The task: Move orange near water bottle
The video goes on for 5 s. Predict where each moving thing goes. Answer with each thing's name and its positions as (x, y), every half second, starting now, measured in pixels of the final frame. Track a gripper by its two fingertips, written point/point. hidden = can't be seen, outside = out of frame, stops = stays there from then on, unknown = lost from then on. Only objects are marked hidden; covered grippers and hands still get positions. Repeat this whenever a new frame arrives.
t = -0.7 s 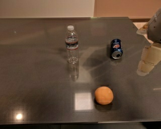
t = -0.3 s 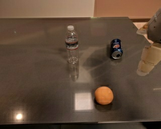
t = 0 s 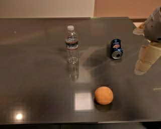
orange: (104, 95) (104, 95) (104, 95) (104, 95) (104, 95) (104, 95) (103, 95) (102, 92) (98, 80) (92, 69) (85, 64)
robot gripper: (133, 32)/(137, 74) (119, 43)/(130, 83) (111, 54)/(128, 96) (107, 63)/(129, 110) (103, 70)/(125, 118) (100, 75)/(117, 115) (99, 81)/(111, 109) (99, 83)/(106, 101) (95, 72)/(100, 88) (90, 62)/(94, 76) (84, 58)/(86, 71)

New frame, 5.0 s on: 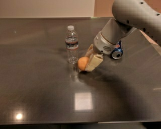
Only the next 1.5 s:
orange: (85, 64) (84, 63) (83, 62) (82, 61)
robot gripper: (84, 58)/(86, 71) (83, 57)/(85, 69) (82, 56)/(84, 68) (81, 56)/(83, 68)

